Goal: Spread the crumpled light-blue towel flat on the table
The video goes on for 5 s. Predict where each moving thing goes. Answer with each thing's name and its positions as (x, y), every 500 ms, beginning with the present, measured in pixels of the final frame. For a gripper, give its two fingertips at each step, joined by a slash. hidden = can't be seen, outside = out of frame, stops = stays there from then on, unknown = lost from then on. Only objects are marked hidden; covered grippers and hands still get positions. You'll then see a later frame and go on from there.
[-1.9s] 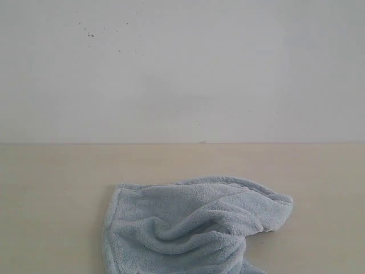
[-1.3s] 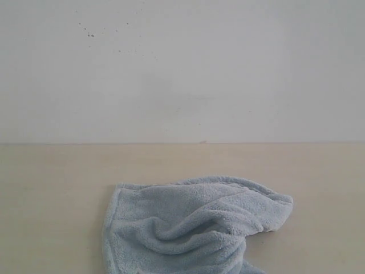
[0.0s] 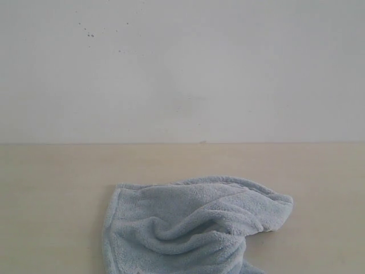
light-blue towel: (187, 225) (187, 225) (187, 225) (187, 225) (187, 225) (185, 225) (173, 226) (158, 227) (137, 228) stops
robot's left gripper: outside (2, 72)/(4, 71) (104, 159)/(114, 154) (133, 165)/(152, 155) (123, 177)/(148, 174) (123, 192)/(144, 189) (120, 199)/(121, 199) (73, 204)/(75, 204) (48, 201)/(49, 201) (45, 180)/(47, 180) (34, 202)/(57, 205)

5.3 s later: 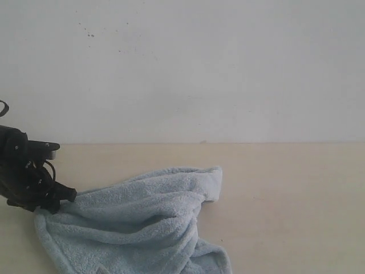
light-blue towel: (137, 228) (137, 228) (135, 226) (130, 225) (115, 228) (123, 230) (148, 230) (156, 227) (155, 228) (153, 229) (174, 225)
robot's left gripper: (37, 208)/(59, 211) (50, 212)/(53, 212) (74, 178)/(77, 178) (37, 206)/(41, 206) outside/(3, 210) outside outside outside outside stops
robot's right gripper: outside outside outside outside outside outside outside (240, 117)/(250, 123) (156, 144)/(182, 144) (158, 186)/(183, 186) (162, 200)/(163, 200)

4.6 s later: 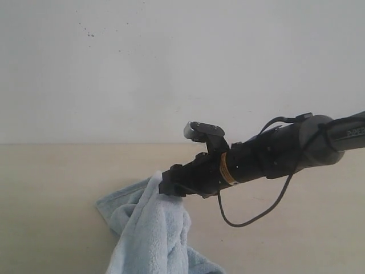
light-blue towel: (153, 229) (179, 224) (206, 219) (221, 224) (228, 234) (235, 244) (231, 244) (227, 244) (221, 245) (208, 249) (194, 253)
robot's right gripper: (158, 189)/(183, 189) (162, 200)/(162, 200) (222, 173)/(222, 173) (259, 114)/(259, 114) (259, 96)/(259, 97) (230, 207)/(230, 207) (168, 232)/(183, 225) (170, 203)/(196, 191) (242, 178)/(267, 173) (256, 222)/(269, 220) (206, 254)/(211, 250)

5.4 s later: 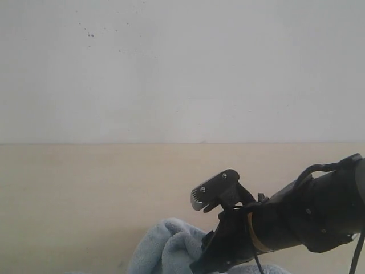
light-blue towel: (184, 256) (184, 255) (184, 256) (185, 255) (197, 249) (241, 231) (220, 247) (215, 260) (211, 272) (216, 271) (230, 257)
robot's right gripper: (199, 256)/(218, 241) (198, 226)/(218, 209) (197, 248)/(217, 232) (192, 252)/(207, 239) (216, 226)/(218, 225) (281, 142)/(283, 141) outside outside outside outside outside

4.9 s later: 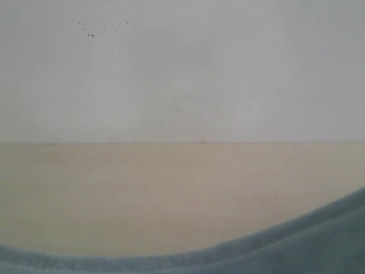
light-blue towel: (234, 260) (213, 245) (198, 238) (197, 240) stops
robot's left gripper: outside outside outside/(13, 192) outside/(6, 202) outside/(23, 205) outside/(24, 204) outside/(25, 203) outside/(26, 202) outside/(26, 200) stops
robot's right gripper: (329, 60)/(329, 58) outside (328, 142)/(349, 129) (362, 155)/(362, 155) outside outside outside outside outside outside outside

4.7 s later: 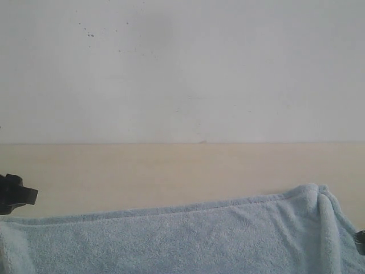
robot's left gripper: outside/(27, 199) outside/(28, 197) outside/(28, 200) (11, 199)/(41, 204) (20, 199)/(49, 205) (21, 197)/(50, 203) (23, 193)/(52, 199) stops
robot's right gripper: outside outside outside (342, 204)/(342, 204) (332, 202)/(332, 202) (324, 211)/(324, 210) (364, 205)/(364, 205) (329, 180)/(329, 180) (334, 182)/(335, 182) outside outside

